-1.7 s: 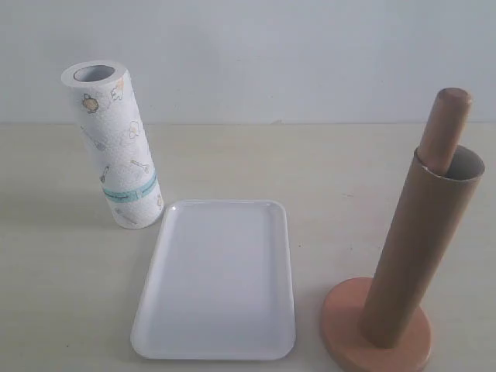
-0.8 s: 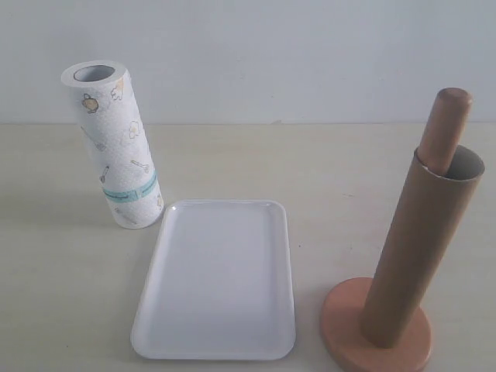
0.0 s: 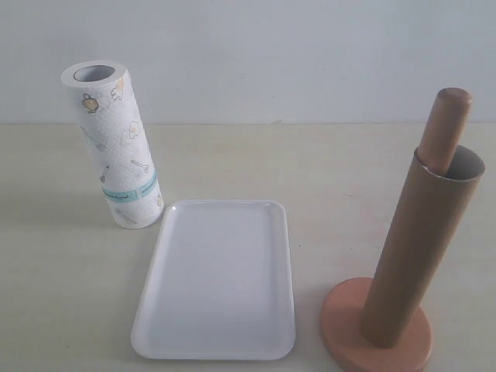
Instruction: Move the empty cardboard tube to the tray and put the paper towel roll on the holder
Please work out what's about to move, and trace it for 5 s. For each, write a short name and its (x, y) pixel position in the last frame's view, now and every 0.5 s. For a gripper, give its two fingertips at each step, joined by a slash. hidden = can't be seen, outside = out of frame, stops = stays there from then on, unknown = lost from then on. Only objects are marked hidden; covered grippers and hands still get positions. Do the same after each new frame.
robot's right gripper: outside outside outside (494, 249)/outside (424, 264)/(478, 239) (406, 283)/(456, 254) (408, 266)/(459, 241) (409, 261)/(459, 241) (410, 279)/(459, 272) (447, 266)/outside outside

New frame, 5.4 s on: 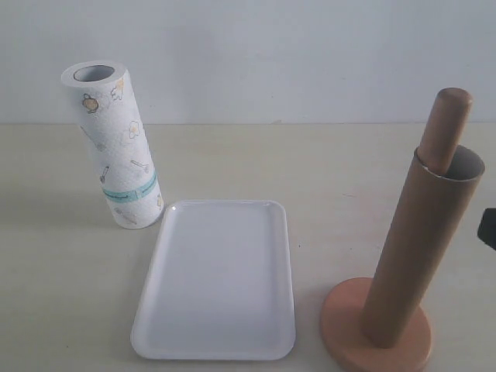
brown cardboard tube: (419, 244) (416, 241) (410, 233) (405, 221) (402, 208) (405, 186) (441, 106) (448, 37) (322, 51) (257, 97) (214, 155)
robot's right gripper: (480, 223)/outside (407, 258)/(462, 244) (366, 245)/(424, 227) (372, 230)/(425, 214) (377, 220)/(423, 206) (368, 175)/(415, 163) (420, 63)/(472, 51) outside outside outside/(261, 7) (180, 63)/(239, 83)

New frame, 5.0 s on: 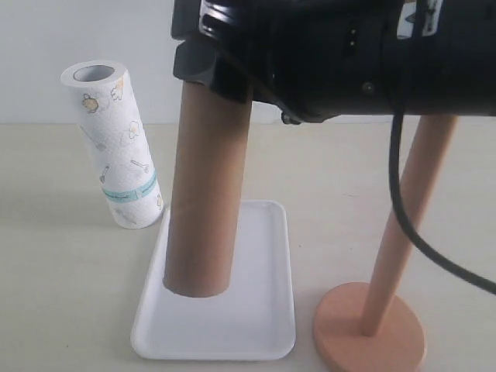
brown cardboard tube: (212, 159) (246, 109) (250, 95) (243, 89) (242, 101) (235, 151) (225, 213) (223, 235) (222, 246) (212, 253) (197, 257)
robot's right gripper: (179, 61)/(238, 81) (210, 12)/(265, 37) (225, 12)/(248, 48) (235, 37)/(249, 66) (231, 48)/(244, 77) (211, 126)/(226, 149) (209, 175)/(224, 196) (199, 190)/(215, 212) (204, 206)/(223, 226) (210, 212)/(231, 231) (208, 209)/(232, 232)

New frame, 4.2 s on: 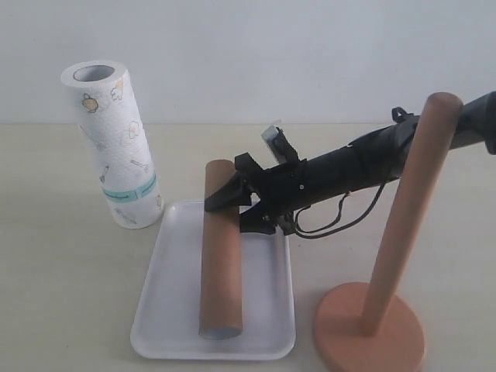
brown cardboard tube: (222, 251) (206, 255) (191, 258) (175, 262) (177, 262) (177, 262) (178, 262) (179, 261) (180, 261) (177, 262) (176, 262)
robot's right gripper: (206, 208)/(226, 228) (211, 213)/(231, 232) (208, 207)/(231, 231) (210, 186)/(235, 208) (231, 144)/(258, 162) (313, 58)/(331, 81) outside outside outside outside outside

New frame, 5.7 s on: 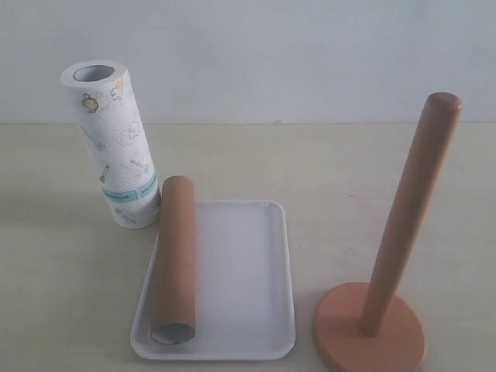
robot's left gripper: outside outside outside outside outside outside outside outside outside (17, 101)/(20, 101) (31, 138)/(52, 139)

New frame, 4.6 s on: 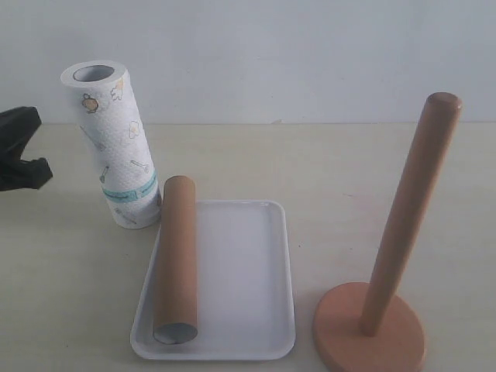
printed white paper towel roll: (115, 144) (115, 144) (115, 144) (115, 144) (115, 144) (115, 144) (115, 144) (115, 143) (73, 53) hidden hidden
robot's left gripper: (33, 116)/(37, 116) (22, 139)/(64, 140) (35, 130)/(103, 147) (55, 135)/(118, 147) (81, 135)/(138, 148) (94, 130)/(147, 143) (99, 124)/(151, 137) (106, 122)/(146, 132) (70, 4)/(121, 28) outside outside

